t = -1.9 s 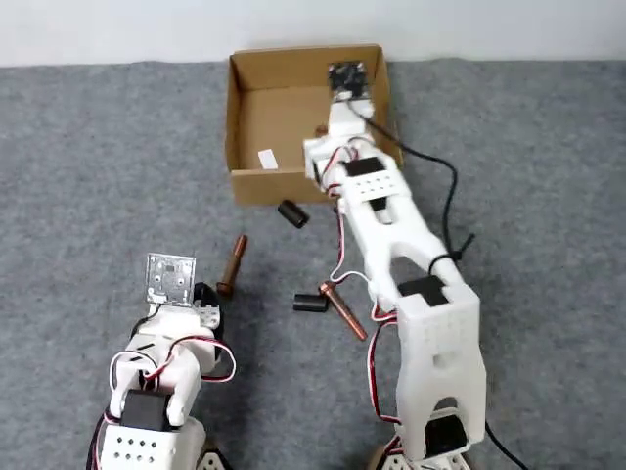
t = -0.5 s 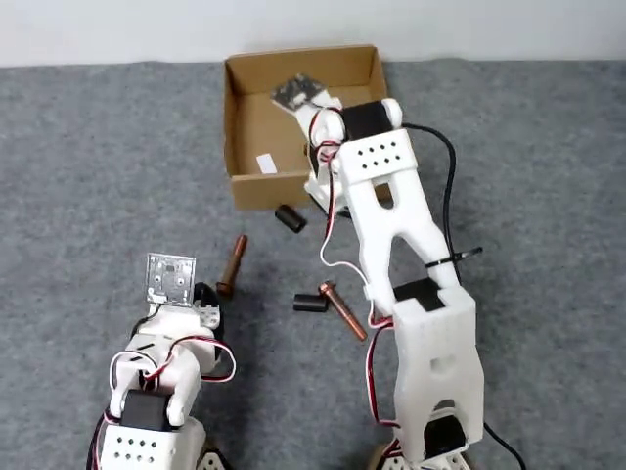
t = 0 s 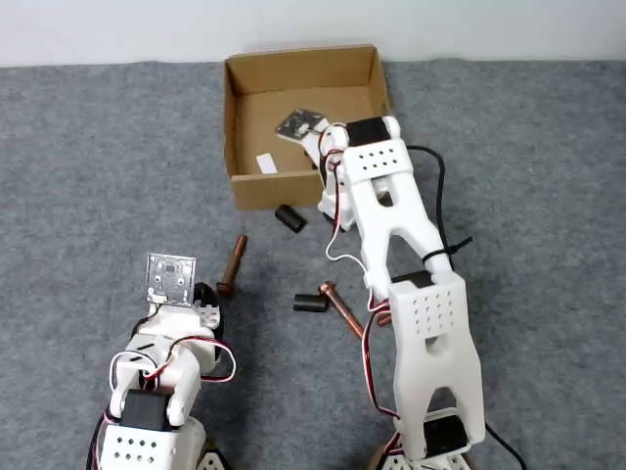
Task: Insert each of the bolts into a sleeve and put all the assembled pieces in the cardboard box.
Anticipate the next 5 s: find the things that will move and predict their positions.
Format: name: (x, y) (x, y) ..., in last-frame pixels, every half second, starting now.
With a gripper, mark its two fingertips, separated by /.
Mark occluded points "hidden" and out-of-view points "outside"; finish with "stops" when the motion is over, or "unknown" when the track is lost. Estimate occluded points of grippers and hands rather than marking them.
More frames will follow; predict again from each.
black sleeve: hidden hidden (342, 232) hidden hidden hidden hidden (547, 359) (551, 357) (550, 357) (547, 353)
left gripper: (199, 284)/(205, 286) (199, 284)/(205, 286) (198, 283)/(205, 285) (194, 281)/(201, 283) (189, 278)/(197, 280) (214, 271)/(223, 273) (282, 257)/(293, 261) (338, 266)/(352, 278) (385, 278)/(400, 297) (409, 288)/(424, 307) (413, 294)/(423, 311)
right gripper: (333, 224)/(357, 206) (334, 230)/(354, 214) (344, 239)/(360, 227) (386, 262)/(402, 259) (428, 285)/(445, 290) (473, 315)/(490, 327) (524, 356)/(538, 372) (533, 355)/(550, 373) (538, 352)/(555, 370) (537, 351)/(554, 369) (533, 347)/(552, 366)

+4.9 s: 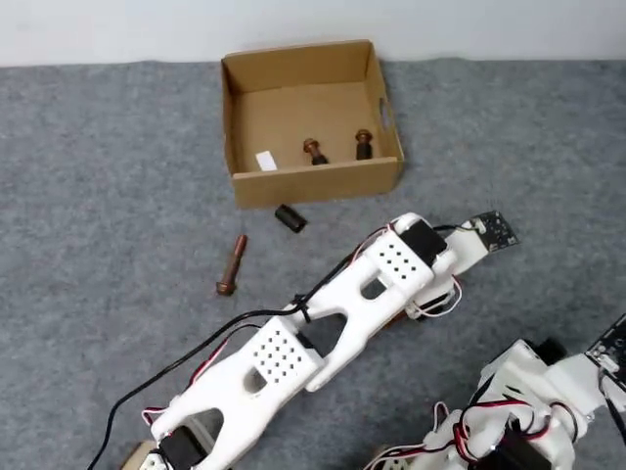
copper bolt: (411, 306) hidden hidden hidden (290, 271) (262, 267) (263, 272) (263, 276) (269, 278) (274, 274) (271, 268)
black sleeve: (547, 353) (547, 353) (537, 347) (501, 328) (449, 312) (393, 311) (356, 317) (319, 322) (296, 324) stops
left gripper: (412, 294)/(424, 311) (416, 297)/(423, 307) (416, 263)/(425, 274) (350, 259)/(361, 268) (284, 259)/(300, 266) (252, 251)/(271, 258) (248, 256)/(269, 261) (244, 261)/(267, 264) (249, 260)/(273, 262) (257, 254)/(280, 256) (252, 247)/(275, 248)
right gripper: (533, 347)/(552, 366) (533, 347)/(552, 366) (522, 342)/(543, 360) (485, 325)/(510, 339) (434, 313)/(460, 321) (379, 317)/(405, 316) (343, 324)/(368, 315) (306, 331)/(330, 314) (283, 332)/(305, 311) stops

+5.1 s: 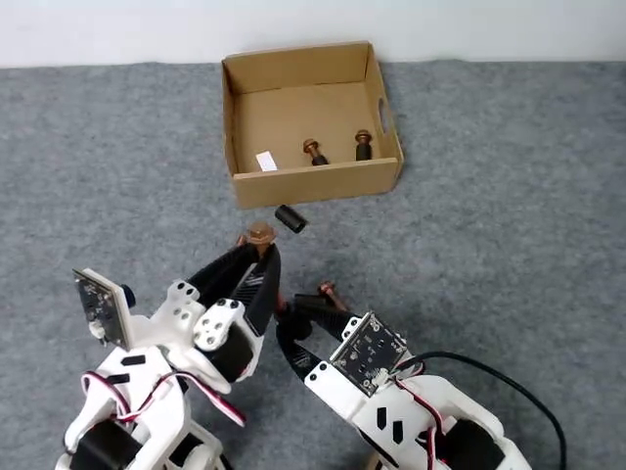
copper bolt: (270, 267) (277, 271) (274, 286) (279, 305) (289, 317) (329, 291) (358, 230) (358, 142) (348, 122) hidden hidden
black sleeve: (296, 324) (296, 324) (295, 328) (295, 327) (295, 327) (330, 300) (357, 234) (358, 141) (348, 118) hidden hidden
left gripper: (250, 246)/(274, 247) (259, 251)/(282, 252) (254, 271)/(277, 273) (252, 292)/(285, 300) (253, 299)/(298, 319) (197, 274)/(213, 280) (154, 279)/(163, 281) (154, 290)/(162, 292) stops
right gripper: (283, 331)/(304, 309) (283, 332)/(304, 309) (281, 336)/(304, 314) (283, 337)/(304, 311) (284, 339)/(303, 309) (321, 309)/(344, 283) (345, 237)/(372, 227) (343, 140)/(370, 141) (336, 121)/(358, 120) (333, 143)/(358, 138) (321, 155)/(351, 147)

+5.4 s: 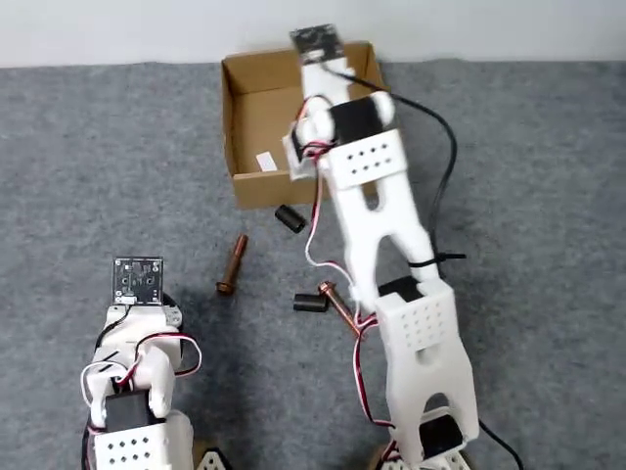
black sleeve: (291, 218) (291, 218) hidden (280, 222) hidden hidden hidden (468, 313) (468, 319) (467, 324) (466, 324)
left gripper: (156, 291)/(164, 293) (156, 291)/(164, 293) (156, 293)/(164, 295) (156, 293)/(164, 295) (158, 292)/(166, 295) (160, 292)/(168, 294) (163, 291)/(171, 294) (163, 290)/(171, 292) (182, 287)/(197, 289) (223, 286)/(245, 288) (269, 287)/(295, 289)
right gripper: (306, 163)/(336, 153) (281, 214)/(303, 198) (282, 226)/(303, 211) (275, 225)/(293, 211) (301, 228)/(319, 218) (349, 235)/(370, 229) (396, 242)/(420, 241) (437, 289)/(464, 295) (452, 317)/(479, 328) (451, 321)/(478, 332) (450, 321)/(476, 333)

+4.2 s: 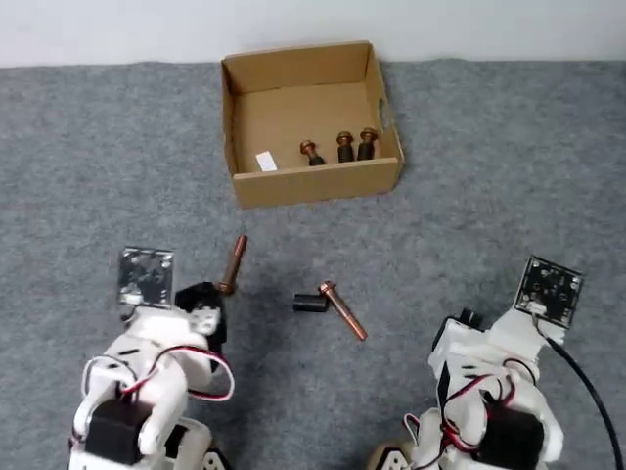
copper bolt: (342, 309) (342, 309) (342, 309) (342, 309) (342, 309) (343, 307) (327, 300) (296, 276) (283, 248) (273, 246) (265, 245)
black sleeve: (468, 323) (466, 324) (465, 325) (465, 325) (465, 325) (463, 325) (458, 324) (448, 321) (418, 316) (360, 313) (313, 308)
black sleeve: (310, 303) hidden hidden hidden hidden hidden hidden (277, 297) stops
left gripper: (196, 286)/(214, 287) (241, 286)/(265, 288) (287, 287)/(315, 289) (316, 295)/(349, 299) (324, 304)/(360, 307) (327, 302)/(356, 304) (317, 287)/(332, 286) (288, 259)/(305, 258) (272, 235)/(292, 234) (254, 233)/(278, 230) (240, 232)/(266, 228)
right gripper: (452, 320)/(478, 332) (451, 321)/(477, 333) (449, 322)/(476, 334) (449, 322)/(475, 334) (449, 322)/(475, 334) (447, 322)/(474, 333) (442, 321)/(469, 332) (432, 319)/(460, 329) (402, 317)/(431, 322) (347, 318)/(374, 313) (301, 318)/(326, 303)

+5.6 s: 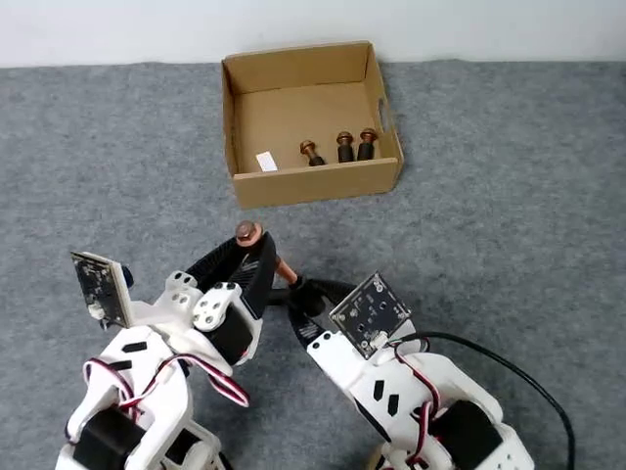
copper bolt: (317, 164) (317, 164) (317, 164) (317, 164) (317, 164) (317, 164) (310, 164) (300, 165) (300, 165) (300, 165) hidden
black sleeve: (320, 167) (320, 167) (320, 167) (320, 167) (320, 167) (320, 167) (313, 169) (303, 170) (303, 170) hidden hidden
copper bolt: (345, 156) (345, 156) (345, 156) (345, 156) hidden hidden hidden hidden hidden (358, 155) hidden
black sleeve: (346, 158) (346, 158) (346, 158) (346, 158) hidden hidden hidden hidden hidden (359, 156) hidden
copper bolt: (267, 254) (286, 277) (306, 290) (315, 269) (323, 210) (332, 151) (328, 142) (318, 163) (318, 163) (318, 163) hidden
black sleeve: (307, 297) (306, 298) (308, 295) (311, 287) hidden hidden hidden (319, 166) hidden (320, 167) hidden
black sleeve: (277, 297) hidden (277, 297) (277, 297) (277, 297) (277, 297) (277, 297) (277, 297) (277, 297) (279, 294) (291, 280)
left gripper: (242, 239)/(268, 235) (263, 268)/(291, 268) (266, 284)/(306, 292) (213, 276)/(261, 282) (195, 280)/(227, 284) (177, 283)/(193, 286) (170, 286)/(179, 288) (158, 289)/(167, 291) (111, 297)/(120, 298) (109, 299)/(119, 300) (121, 301)/(131, 302)
right gripper: (294, 307)/(317, 286) (293, 309)/(316, 284) (297, 304)/(320, 277) (304, 284)/(329, 258) (313, 220)/(336, 205) (322, 156)/(343, 151) (326, 137)/(350, 134) (325, 157)/(354, 148) (309, 215)/(331, 196) (270, 282)/(280, 256) (283, 274)/(294, 251)

